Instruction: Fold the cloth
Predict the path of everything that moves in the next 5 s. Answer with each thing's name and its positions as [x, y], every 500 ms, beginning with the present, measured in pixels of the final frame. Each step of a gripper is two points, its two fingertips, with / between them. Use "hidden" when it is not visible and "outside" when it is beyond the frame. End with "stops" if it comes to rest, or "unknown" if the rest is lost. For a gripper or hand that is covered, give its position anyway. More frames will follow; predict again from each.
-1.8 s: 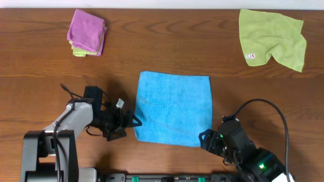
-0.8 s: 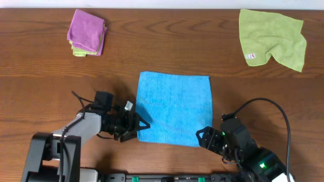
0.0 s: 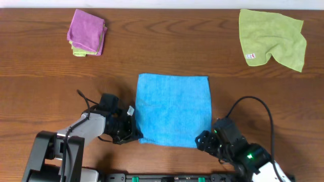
blue cloth: [174, 110] [172, 113] [172, 113] [179, 111] [181, 104] [180, 97] [182, 94] [182, 92] [181, 92] [183, 91] [185, 91]
robot's left gripper: [143, 136]/[143, 136] [142, 138]/[142, 138] [142, 138]/[142, 138] [144, 124]/[144, 124] [144, 106]/[144, 106] [144, 90]/[144, 90] [143, 80]/[143, 80] [143, 79]/[143, 79] [143, 79]/[144, 78] [145, 73]/[145, 73] [156, 80]/[156, 80]
robot's right gripper: [196, 140]/[211, 146] [196, 135]/[208, 141] [198, 137]/[198, 137] [201, 136]/[201, 136] [209, 121]/[209, 121] [209, 107]/[209, 107] [215, 94]/[215, 94] [211, 85]/[211, 85] [205, 78]/[219, 83] [211, 79]/[232, 89] [219, 80]/[236, 94]

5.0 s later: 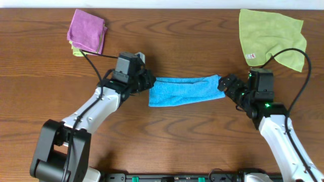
blue cloth: [185, 91] [184, 91] [184, 91] [183, 90] [184, 88] [179, 87] [174, 85] [169, 87] [165, 88] stops
robot's left gripper: [156, 80]/[156, 80] [157, 91]/[158, 91] [157, 90]/[157, 90] [157, 90]/[157, 90] [157, 86]/[157, 86] [156, 85]/[157, 85] [156, 85]/[157, 85] [154, 87]/[155, 87] [142, 79]/[143, 79] [135, 79]/[136, 79] [133, 80]/[133, 79]
robot's right gripper: [219, 80]/[236, 94] [211, 86]/[227, 100] [209, 82]/[223, 97] [210, 88]/[210, 88] [213, 80]/[213, 80] [198, 79]/[198, 79] [187, 72]/[187, 72] [173, 79]/[173, 79] [169, 80]/[169, 80] [163, 83]/[163, 83] [150, 87]/[162, 84]

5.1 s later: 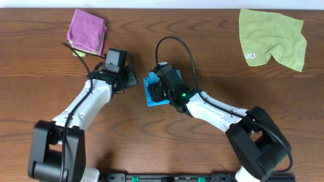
blue cloth: [164, 88] [164, 88] [164, 88] [164, 88] [164, 88] [164, 88] [164, 88] [165, 88] [163, 78] [134, 40] [107, 24]
robot's left gripper: [130, 79]/[130, 79] [121, 75]/[122, 75] [117, 75]/[122, 72] [102, 77]/[122, 67] [117, 80]/[134, 71] [135, 91]/[152, 82] [143, 98]/[158, 87] [149, 98]/[162, 86] [161, 91]/[161, 90] [129, 37]/[129, 37] [95, 13]/[95, 13]
robot's right gripper: [148, 89]/[161, 85] [141, 97]/[157, 92] [136, 103]/[155, 95] [141, 94]/[163, 86] [198, 87]/[226, 84] [216, 118]/[241, 117] [219, 122]/[243, 121] [219, 122]/[242, 121] [218, 130]/[242, 131] [219, 135]/[243, 136] [219, 135]/[243, 136]

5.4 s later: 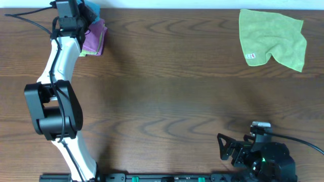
blue cloth: [85, 12] [87, 15] [91, 20] [90, 22] [89, 23] stops
robot's left gripper: [87, 13]/[87, 13] [86, 20]/[86, 20] [89, 33]/[90, 32] [84, 44]/[95, 33] [79, 45]/[94, 30] [76, 44]/[92, 29] [72, 42]/[92, 29] [60, 70]/[88, 63] [48, 104]/[81, 98] [67, 116]/[96, 114] [77, 126]/[104, 125]

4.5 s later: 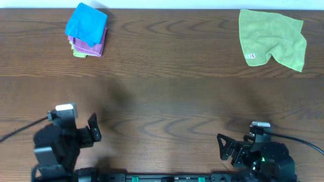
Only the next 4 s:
robot's left gripper: [68, 117]/[97, 114] [78, 126]/[104, 126] [81, 131]/[107, 133] stops
robot's right gripper: [219, 135]/[243, 136] [219, 135]/[243, 136] [219, 135]/[243, 136] [219, 135]/[243, 136] [229, 126]/[255, 131] stops

